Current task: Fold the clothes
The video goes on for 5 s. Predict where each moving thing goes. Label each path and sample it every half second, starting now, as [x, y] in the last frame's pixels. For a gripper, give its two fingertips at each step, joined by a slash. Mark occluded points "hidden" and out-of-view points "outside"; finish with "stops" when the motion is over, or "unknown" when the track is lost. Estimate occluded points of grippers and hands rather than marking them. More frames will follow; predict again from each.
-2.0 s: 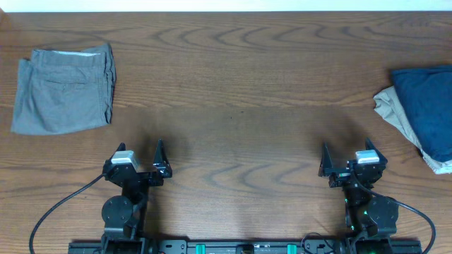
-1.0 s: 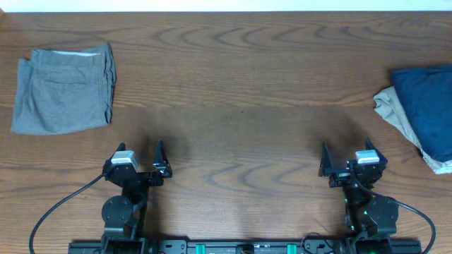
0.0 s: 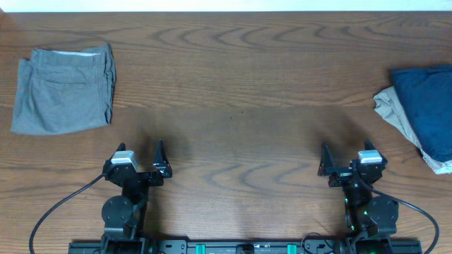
grey shorts: [64, 90] [64, 90] [64, 90] [64, 90] [64, 90] [111, 63] [157, 35] [145, 79] [192, 85] [206, 109] [212, 119]
robot's left gripper: [126, 144]/[161, 141] [124, 137]/[160, 133] [117, 123]/[154, 115] [66, 79]/[101, 63] [84, 99]/[107, 86] [102, 94]/[102, 94] [110, 2]/[111, 2] [123, 47]/[125, 47] [179, 65]/[191, 63] [163, 68]/[187, 67] [172, 84]/[190, 83]
robot's right gripper: [324, 143]/[363, 139] [325, 145]/[363, 143] [322, 140]/[359, 139] [317, 133]/[353, 132] [317, 140]/[352, 139] [317, 138]/[351, 138] [317, 130]/[351, 130] stops

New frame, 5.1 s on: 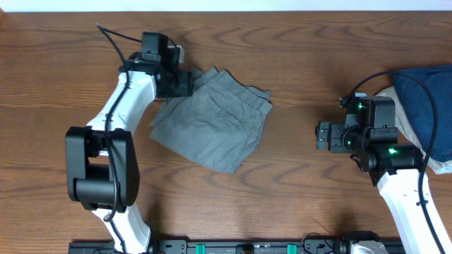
grey shorts: [212, 119] [212, 119] [212, 119] [212, 110] [210, 109] [210, 109] [210, 109] [214, 112] [219, 114] [225, 117] [226, 117]
robot's left gripper: [177, 87]/[194, 87] [186, 94]/[203, 96] [194, 98]/[195, 98] [197, 48]/[197, 48] [184, 21]/[185, 21] [195, 60]/[212, 62] [198, 86]/[210, 88] [208, 93]/[209, 93] [242, 120]/[243, 121] [247, 142]/[248, 143] [248, 144]/[249, 145]
robot's right gripper: [317, 129]/[352, 129] [317, 129]/[352, 129] [317, 130]/[352, 130] [317, 128]/[352, 128] [305, 108]/[337, 105] [301, 117]/[332, 116] [300, 120]/[331, 118] [301, 120]/[333, 118] [300, 118]/[331, 116] [284, 114]/[308, 121] [263, 116]/[275, 125]

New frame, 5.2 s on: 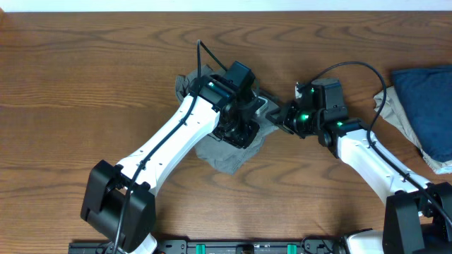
grey shorts: [226, 117] [262, 126] [290, 132] [292, 133] [292, 133] [294, 127] [296, 112] stops
robot's left gripper: [249, 144]/[249, 144] [228, 123]/[236, 127] [218, 116]/[238, 117] [217, 134]/[238, 135] [238, 139]/[245, 140] [235, 120]/[236, 120] [150, 22]/[151, 22] [199, 94]/[220, 90] [231, 124]/[250, 120] [236, 130]/[254, 123] [243, 123]/[254, 119]
robot's right gripper: [268, 115]/[268, 115] [314, 113]/[314, 113] [353, 126]/[353, 126] [353, 126]/[353, 126] [353, 126]/[353, 126] [357, 122]/[357, 122] [354, 96]/[354, 96] [349, 102]/[351, 102] [349, 104]/[351, 104] stops

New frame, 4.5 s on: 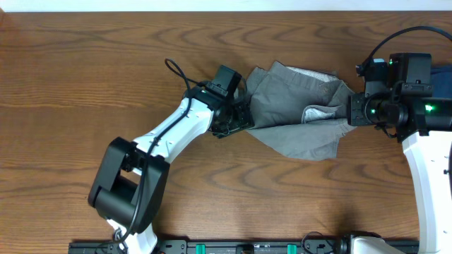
grey shorts: [297, 111] [298, 111] [299, 110] [272, 92] [264, 102] [285, 127] [285, 128] [285, 128] [277, 111] [272, 118] [274, 130]
robot's left gripper: [236, 130]/[254, 124] [242, 124]/[254, 120] [255, 116]/[255, 116] [219, 41]/[220, 41] [143, 9]/[144, 8] [154, 56]/[157, 54] [214, 103]/[233, 102] [245, 116]/[248, 116] [220, 74]/[222, 74] [219, 99]/[221, 99] [221, 113]/[229, 114]
robot's right gripper: [349, 106]/[351, 106] [350, 106]/[350, 106] [350, 107]/[350, 106] [349, 118]/[349, 118] [366, 90]/[367, 90] [374, 95]/[376, 94] [373, 101]/[375, 101] [373, 104]/[374, 104] [373, 104]/[374, 104] [372, 108]/[373, 108] [372, 110]/[374, 110]

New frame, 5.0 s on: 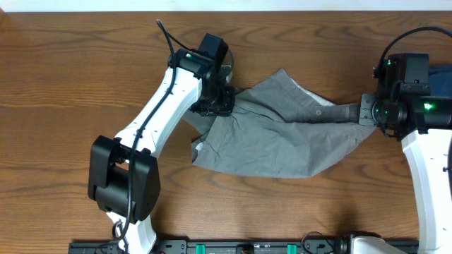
grey shorts: [274, 130] [274, 131] [271, 109] [294, 87] [308, 89] [310, 102] [310, 108] [308, 106] [307, 104] [266, 78] [268, 84]
robot's left gripper: [221, 113]/[229, 114] [227, 119]/[228, 119] [200, 60]/[201, 60] outside [175, 41]/[189, 37] [214, 63]/[232, 59] [235, 85]/[252, 79] [253, 84]/[254, 84] [231, 58]/[231, 58] [173, 5]/[174, 4] [153, 23]/[154, 23]
robot's right gripper: [372, 110]/[374, 110] [372, 111]/[374, 111] [375, 83]/[377, 84] [383, 41]/[383, 41] [368, 123]/[368, 123] [361, 156]/[361, 156] [359, 156]/[359, 156] [358, 156]/[358, 156] [358, 114]/[358, 114] [369, 75]/[369, 75] [410, 65]/[410, 65]

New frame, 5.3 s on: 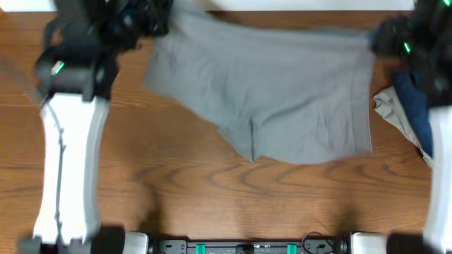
grey shorts: [271, 86] [274, 81] [277, 76] [280, 71] [278, 95] [273, 115] [272, 106] [271, 96] [277, 94] stops
robot's left gripper: outside outside [202, 20]/[202, 20] [203, 83]/[204, 83] [187, 126]/[188, 126] [166, 142]/[167, 142] [179, 60]/[180, 60] [205, 32]/[206, 32] [188, 57]/[217, 50] [184, 106]/[213, 100] [185, 118]/[214, 111]
robot's right gripper: [384, 17]/[384, 17] outside [397, 50]/[397, 50] [377, 116]/[377, 116] [353, 160]/[353, 160] [353, 166]/[353, 166] [351, 110]/[351, 110] [362, 94]/[362, 94] [373, 88]/[398, 109] [350, 122]/[369, 133] [343, 125]/[343, 125]

